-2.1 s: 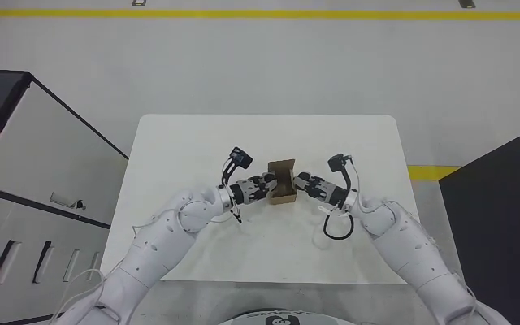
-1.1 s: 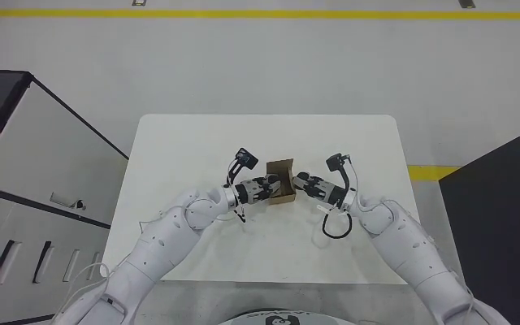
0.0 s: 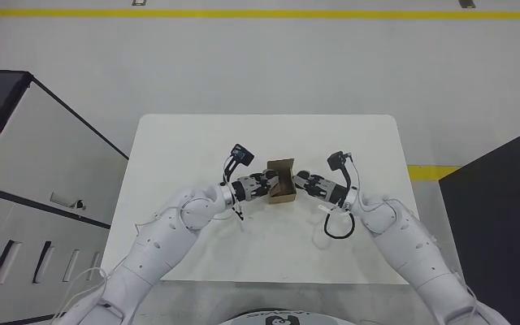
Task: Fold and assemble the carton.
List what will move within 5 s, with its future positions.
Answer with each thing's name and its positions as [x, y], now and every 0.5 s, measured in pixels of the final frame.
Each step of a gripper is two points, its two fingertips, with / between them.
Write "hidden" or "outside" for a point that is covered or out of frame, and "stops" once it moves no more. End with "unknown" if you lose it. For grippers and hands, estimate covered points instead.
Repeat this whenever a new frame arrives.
left gripper: [277, 177]/[279, 180] [274, 179]/[276, 182] [271, 177]/[272, 181] [271, 178]/[273, 181] [271, 179]/[273, 182] [271, 179]/[273, 182] [271, 179]/[273, 182] [269, 178]/[277, 186] [265, 179]/[281, 193] [255, 183]/[279, 201] [251, 183]/[278, 202]
right gripper: [294, 176]/[292, 179] [289, 178]/[287, 180] [287, 175]/[285, 177] [283, 175]/[281, 178] [280, 175]/[279, 179] [279, 175]/[277, 179] [278, 177]/[276, 179] [290, 175]/[285, 181] [304, 174]/[296, 183] [312, 172]/[303, 187] [309, 167]/[300, 182]

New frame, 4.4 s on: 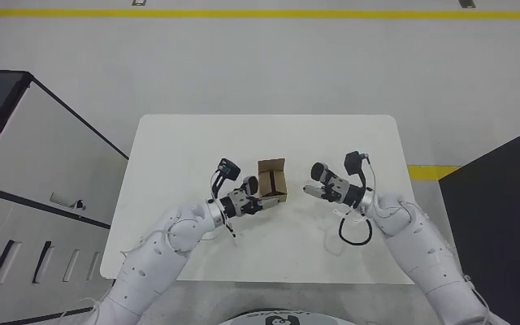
left gripper: [256, 184]/[279, 201] [252, 183]/[278, 202] [248, 182]/[278, 204] [243, 180]/[275, 203] [232, 175]/[265, 197] [233, 178]/[266, 199] [242, 182]/[275, 203] [244, 183]/[279, 202] [245, 180]/[279, 198] [246, 176]/[280, 193] [248, 175]/[278, 191]
right gripper: [313, 173]/[303, 188] [310, 168]/[300, 183] [306, 164]/[298, 177] [302, 161]/[294, 174] [294, 166]/[286, 181] [300, 167]/[292, 185] [306, 168]/[297, 188] [309, 170]/[300, 191] stops

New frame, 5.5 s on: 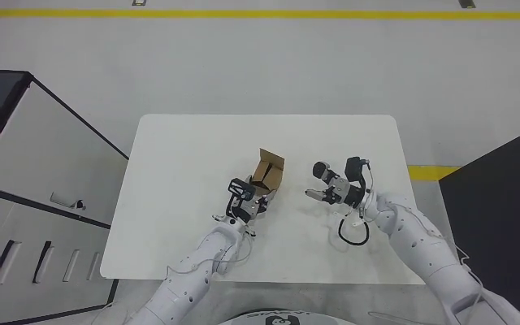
brown cardboard carton: [268, 174] [279, 184] [281, 190] [285, 202] [286, 207] stops
left gripper: [250, 175]/[275, 191] [262, 182]/[283, 204] [265, 185]/[282, 210] [270, 193]/[284, 221] [269, 193]/[284, 228] [266, 190]/[283, 229] [265, 190]/[283, 228] [266, 192]/[284, 230] [267, 195]/[285, 233] [271, 193]/[289, 232] [274, 192]/[292, 231]
right gripper: [314, 170]/[305, 192] [319, 169]/[310, 191] [318, 173]/[310, 197] [325, 175]/[317, 197] [325, 178]/[318, 199] [318, 182]/[313, 192] [309, 180]/[306, 183] [314, 179]/[309, 186] [310, 180]/[306, 184] stops

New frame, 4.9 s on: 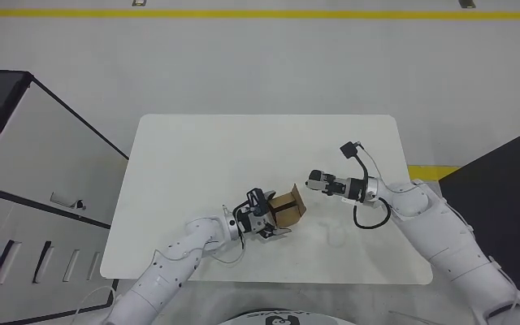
right gripper: [308, 180]/[305, 184] [307, 181]/[304, 184] [306, 181]/[303, 184] [304, 182]/[301, 185] [297, 181]/[296, 183] [294, 183]/[294, 185] [296, 186]/[295, 188] [294, 189]/[294, 192] [292, 193]/[292, 195] [289, 197]/[289, 199] [285, 197]/[285, 199]

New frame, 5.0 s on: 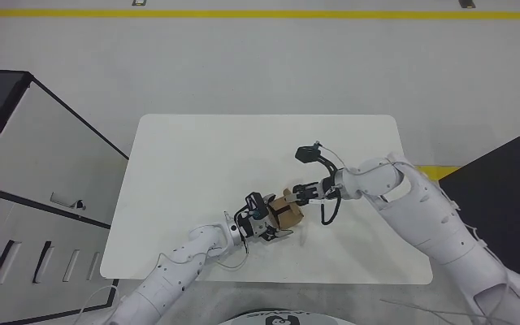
right gripper: [285, 197]/[285, 199] [284, 200]/[284, 202] [280, 202]/[281, 205] [281, 204]/[282, 206] [282, 205]/[283, 208] [283, 208]/[284, 210] stops

